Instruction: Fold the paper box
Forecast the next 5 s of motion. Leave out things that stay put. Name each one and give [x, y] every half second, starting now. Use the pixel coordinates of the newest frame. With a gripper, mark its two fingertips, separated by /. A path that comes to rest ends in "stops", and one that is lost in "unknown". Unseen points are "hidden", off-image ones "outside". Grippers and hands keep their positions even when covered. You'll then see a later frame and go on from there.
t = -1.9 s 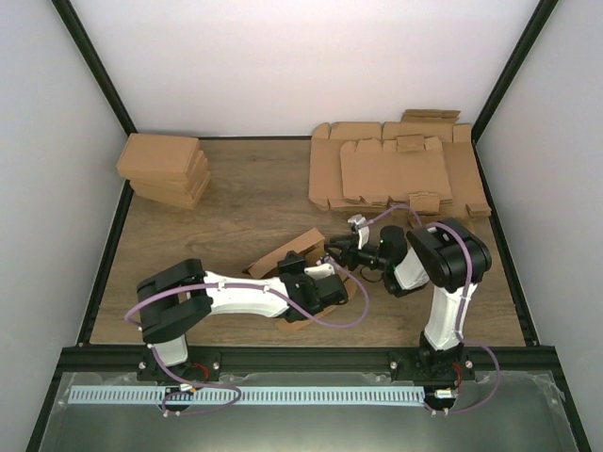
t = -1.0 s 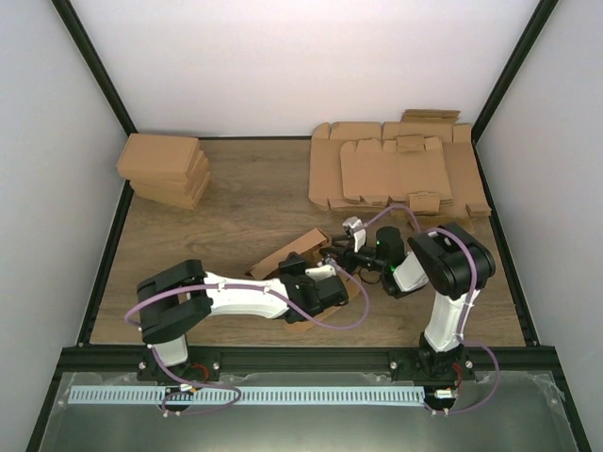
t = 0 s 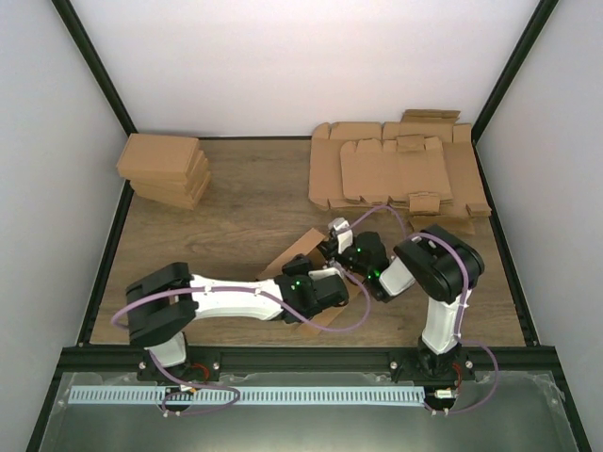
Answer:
brown cardboard box: [305, 280] [303, 280] [298, 287] [297, 287] [299, 286] [301, 285] [300, 284] [297, 287] [296, 286] [296, 278] [296, 270]
robot's left gripper: [300, 255]/[304, 266] [284, 202]/[309, 220] [282, 224]/[304, 235] [282, 236]/[300, 242] [291, 239]/[306, 244] [295, 241]/[307, 244] [296, 241]/[307, 242] [296, 229]/[310, 229] [302, 236]/[309, 236] [303, 235]/[311, 236] [273, 203]/[296, 211]
robot's right gripper: [315, 242]/[316, 242] [318, 241]/[319, 240] [312, 249]/[313, 249] [308, 250]/[310, 249] [308, 253]/[311, 250] [311, 248]/[317, 245] [313, 241]/[314, 241] [308, 242]/[309, 241] [305, 246]/[307, 245] [307, 246]/[308, 245] [321, 236]/[322, 236]

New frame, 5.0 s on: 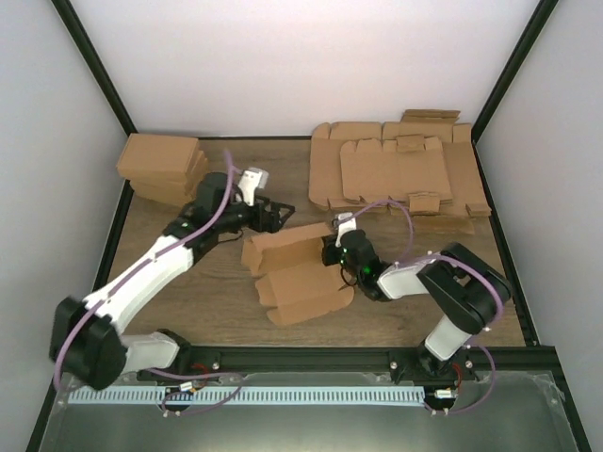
brown cardboard box: [296, 269] [301, 256] [306, 243] [302, 230] [284, 222] [276, 238] [277, 238] [277, 238] [273, 238] [277, 236] [284, 231]
robot's left gripper: [269, 201]/[294, 209] [247, 236]/[273, 236] [261, 230]/[282, 229] [275, 228]/[276, 228] [259, 211]/[260, 212] [254, 225]/[255, 225] [249, 220]/[269, 227] [251, 207]/[271, 213] [255, 221]/[264, 223] [267, 225]/[267, 225] [259, 217]/[276, 222]
robot's right gripper: [323, 235]/[324, 234] [352, 222]/[353, 223] [353, 227]/[354, 227] [344, 224]/[354, 228] [315, 257]/[337, 258] [313, 249]/[332, 245] [303, 231]/[326, 220] [287, 230]/[318, 209] [294, 219]/[329, 205] [293, 200]/[327, 191] [296, 190]/[327, 182]

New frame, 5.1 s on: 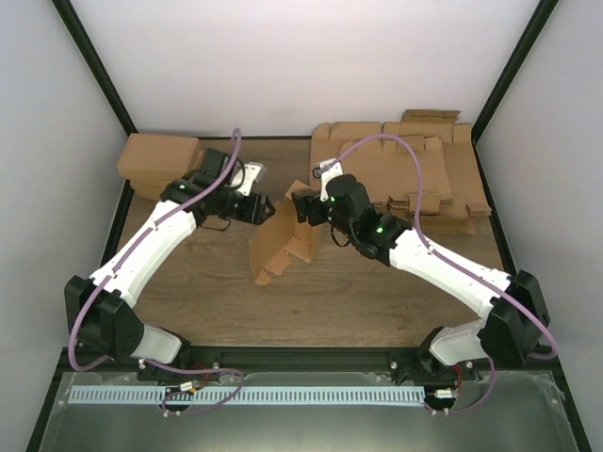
robot's left gripper: [257, 207]/[273, 211] [254, 191]/[265, 193] [247, 186]/[261, 186] [253, 191]/[268, 189] [231, 183]/[252, 175] [254, 196]/[266, 190] [266, 202]/[277, 195] [273, 204]/[283, 198] [274, 204]/[282, 200] [279, 209]/[286, 206] [279, 210]/[286, 207]
robot's right gripper: [293, 194]/[325, 185] [306, 214]/[337, 202] [311, 236]/[339, 228] [322, 226]/[345, 224] [318, 226]/[339, 222] [316, 227]/[335, 223] [312, 224]/[328, 221] [309, 220]/[326, 217] stops

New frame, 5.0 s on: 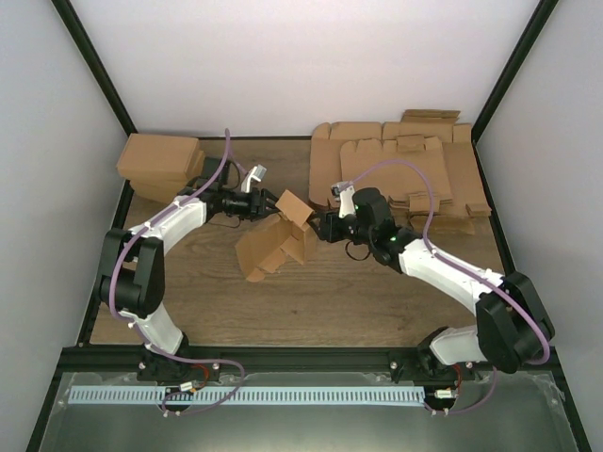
brown cardboard box: [277, 237] [277, 237] [277, 237] [277, 236] [276, 233] [275, 231] [272, 230] [269, 229] [266, 228] [284, 213] [298, 215]
robot's left gripper: [279, 210]/[286, 207] [279, 210]/[285, 206] [279, 210]/[285, 206] [278, 210]/[285, 206] [273, 202]/[282, 199] [253, 192]/[271, 192] [250, 201]/[270, 208] [245, 202]/[266, 209] [211, 192]/[240, 196] [210, 208]/[236, 207] [224, 221]/[245, 219]
robot's right gripper: [308, 219]/[322, 216] [313, 220]/[328, 215] [315, 208]/[333, 200] [297, 196]/[317, 186] [293, 210]/[310, 199] [293, 211]/[309, 200] [289, 220]/[304, 209] [288, 228]/[307, 211] [289, 226]/[309, 208] [308, 213]/[327, 203] [325, 221]/[342, 219]

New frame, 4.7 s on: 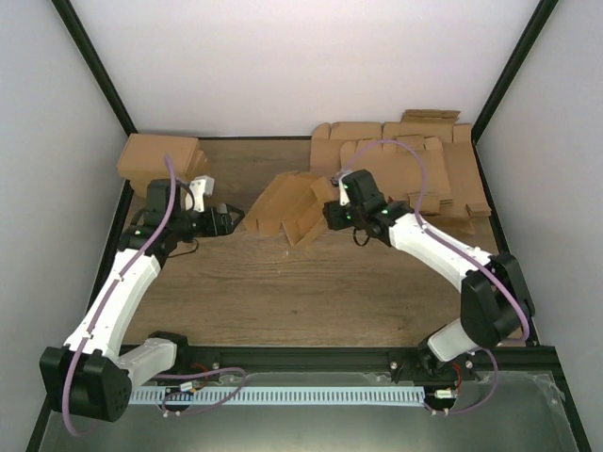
brown cardboard box: [293, 206] [303, 223] [304, 219] [304, 215] [305, 212] [305, 215] [303, 215] [303, 219] [307, 227] stops
robot's left gripper: [220, 215]/[243, 214] [235, 238]/[255, 235] [237, 229]/[260, 226] [240, 214]/[263, 212] [249, 228]/[270, 225] [260, 213]/[280, 212] [262, 216]/[281, 215] [267, 223]/[283, 223] [270, 240]/[288, 241] [275, 248]/[291, 247] [275, 253]/[293, 251]
robot's right gripper: [324, 212]/[342, 207] [326, 242]/[342, 241] [327, 232]/[342, 232] [327, 229]/[341, 234] [330, 226]/[343, 230] [327, 220]/[340, 223] [324, 221]/[337, 223] [318, 225]/[332, 227] [323, 234]/[337, 235] [329, 236]/[342, 236] [332, 231]/[342, 230]

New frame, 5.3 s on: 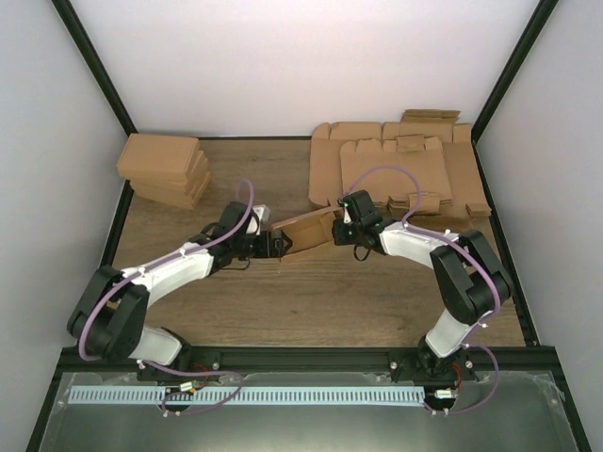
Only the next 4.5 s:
brown cardboard box: [306, 232] [305, 229] [305, 226] [306, 222] [305, 221] [299, 228] [293, 235] [291, 238] stops
robot's left gripper: [265, 244]/[291, 242] [253, 218]/[277, 218] [257, 210]/[278, 211] [261, 201]/[280, 202] [263, 207]/[281, 205] [260, 202]/[277, 200] [253, 207]/[276, 204] [248, 223]/[272, 221] [255, 230]/[273, 228] [255, 230]/[273, 229]
robot's right gripper: [332, 231]/[343, 230] [328, 229]/[342, 227] [331, 228]/[349, 226] [330, 229]/[347, 230] [325, 236]/[341, 237] [323, 237]/[332, 237] [318, 250]/[327, 248] [316, 258]/[326, 254] [318, 248]/[325, 244] [327, 250]/[328, 249]

